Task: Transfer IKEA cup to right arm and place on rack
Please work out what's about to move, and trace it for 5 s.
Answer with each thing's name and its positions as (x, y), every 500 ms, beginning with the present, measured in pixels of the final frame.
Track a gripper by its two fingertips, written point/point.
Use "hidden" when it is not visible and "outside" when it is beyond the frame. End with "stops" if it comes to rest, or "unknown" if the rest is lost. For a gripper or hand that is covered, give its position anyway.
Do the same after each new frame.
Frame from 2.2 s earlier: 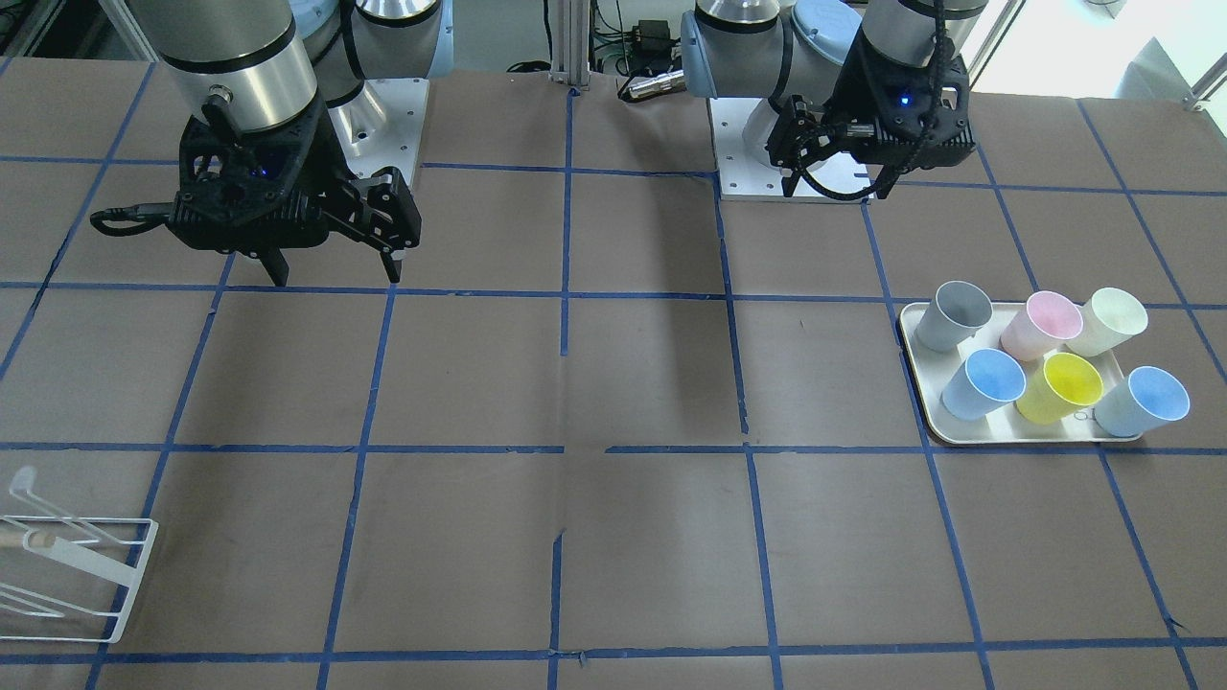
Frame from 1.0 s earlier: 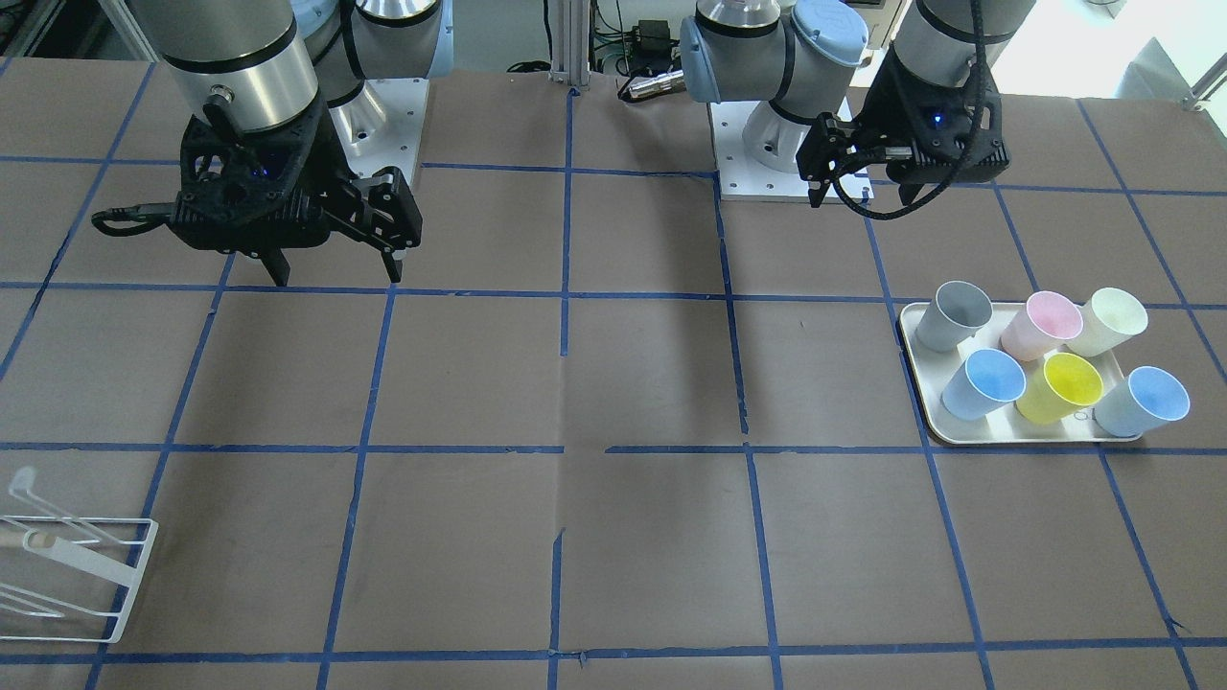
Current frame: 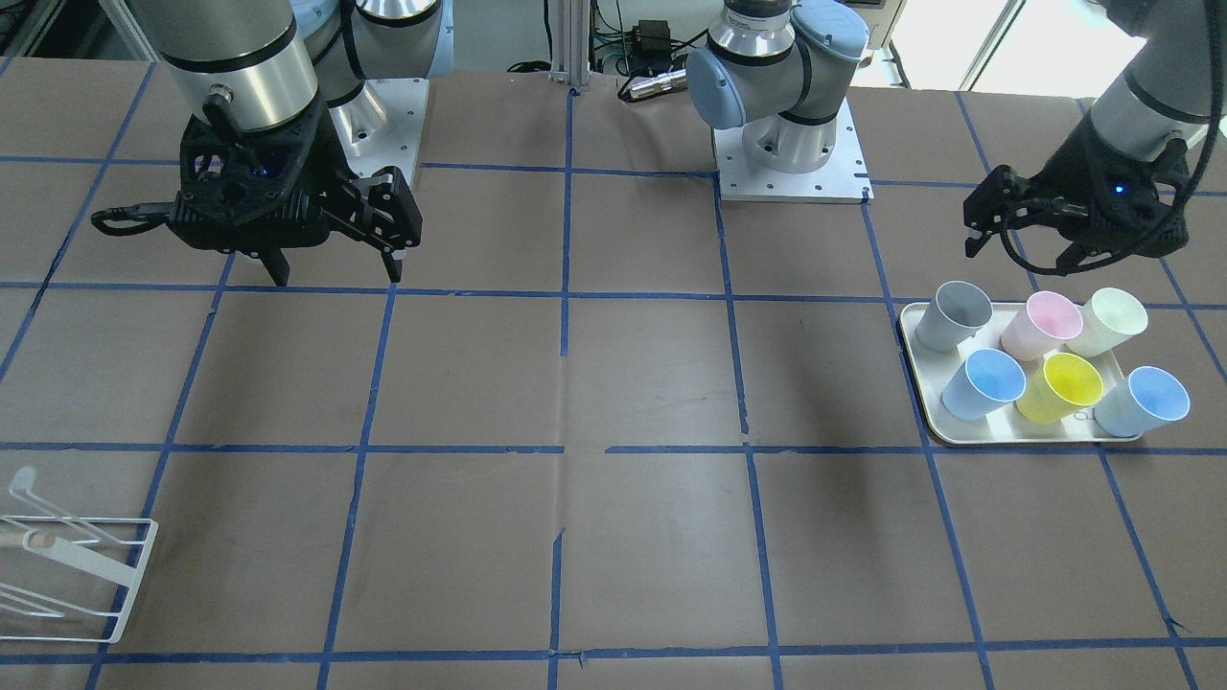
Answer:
light blue plastic cup: (982, 383) (982, 383) (982, 383) (982, 383) (982, 383) (982, 383) (984, 378) (987, 371) (939, 345) (794, 309) (654, 267)
robot's left gripper: (1049, 269)/(965, 253) (1087, 332)/(1013, 309) (1072, 372)/(1023, 353) (1047, 386)/(1005, 369) (1035, 394)/(996, 376) (1027, 398)/(989, 380) (1007, 396)/(992, 389) (1012, 387)/(1010, 386) (985, 352)/(983, 351) (824, 318)/(822, 317) (649, 260)/(649, 260)
robot's right gripper: (392, 276)/(290, 279) (392, 276)/(290, 279) (392, 276)/(290, 279) (392, 276)/(290, 279) (392, 276)/(290, 279) (392, 276)/(290, 279) (388, 277)/(286, 279) (367, 281)/(264, 283) (249, 260)/(142, 263) (132, 223)/(35, 220) (90, 197)/(38, 190)

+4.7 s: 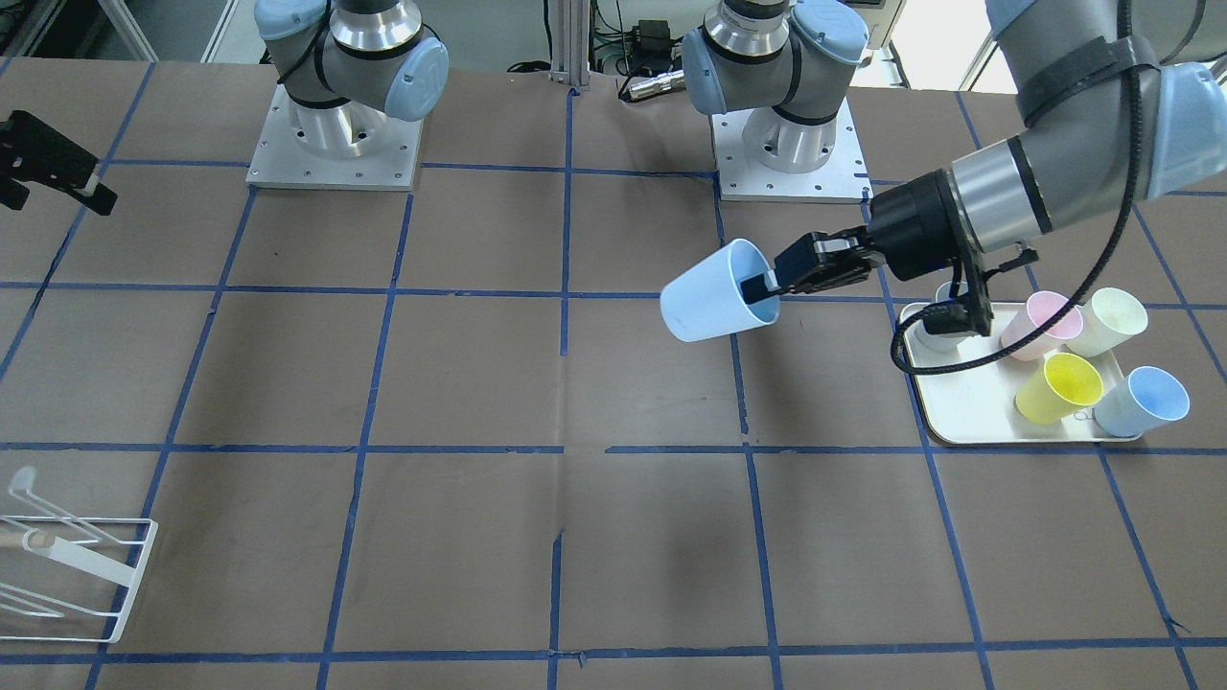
light blue plastic cup: (719, 293) (607, 248) (500, 204) (455, 187) (433, 193) (428, 192) stops
robot's left gripper: (748, 297)/(747, 297) (590, 233)/(589, 233) (518, 208)/(517, 207) (474, 191)/(474, 191) (453, 195)/(453, 195) (447, 196)/(446, 196) (446, 193)/(446, 193) stops
robot's right gripper: (110, 208)/(29, 203) (75, 195)/(44, 188) (99, 153)/(105, 144) (133, 126)/(162, 112) (234, 138)/(264, 129) (334, 143)/(354, 135) (348, 197)/(368, 166) (395, 211)/(411, 176) (411, 215)/(425, 180) stops

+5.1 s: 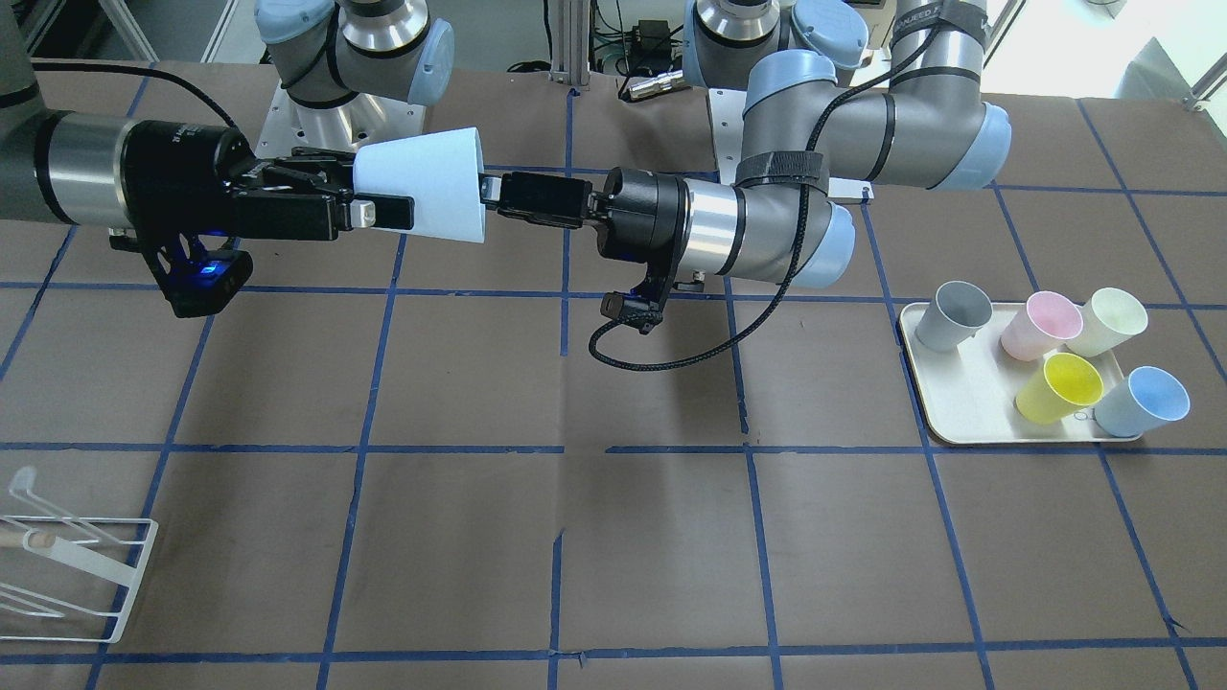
light blue plastic cup: (422, 186) (394, 189) (341, 218) (239, 294) (137, 371) (62, 432) (52, 453) (42, 475) (37, 491) (49, 492) (54, 493)
robot's left gripper: (447, 187)/(445, 183) (468, 194)/(466, 189) (537, 265)/(519, 263) (629, 364)/(595, 371) (704, 393)/(653, 401) (807, 367)/(725, 369) (846, 310)/(759, 308) (850, 242)/(764, 240) (862, 223)/(778, 219) (857, 200)/(776, 196) (873, 192)/(790, 191)
robot's right gripper: (417, 212)/(426, 187) (398, 213)/(409, 190) (362, 223)/(357, 212) (282, 297)/(247, 290) (144, 382)/(84, 374) (74, 434)/outside (47, 460)/outside (40, 472)/outside (56, 487)/outside (99, 479)/outside (264, 386)/(155, 401)

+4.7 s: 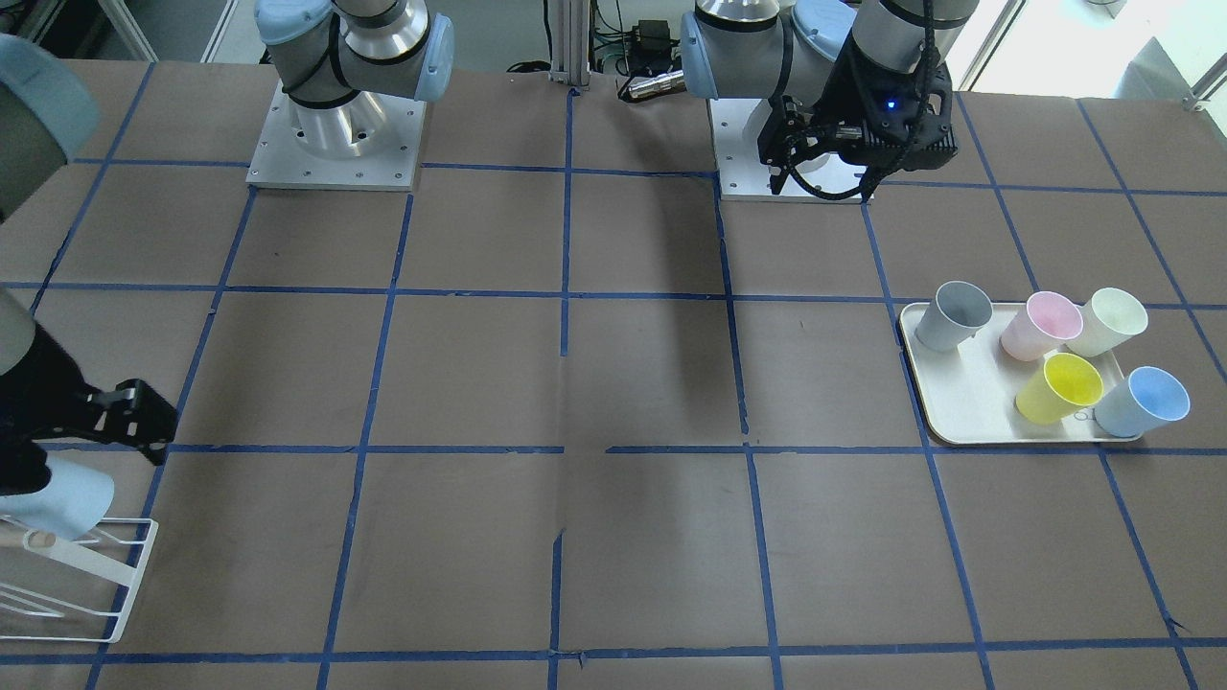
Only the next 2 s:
robot's right gripper: (156, 455)/(45, 463) (334, 333)/(228, 349) (386, 248)/(284, 258) (385, 220)/(284, 226) (380, 225)/(279, 231)

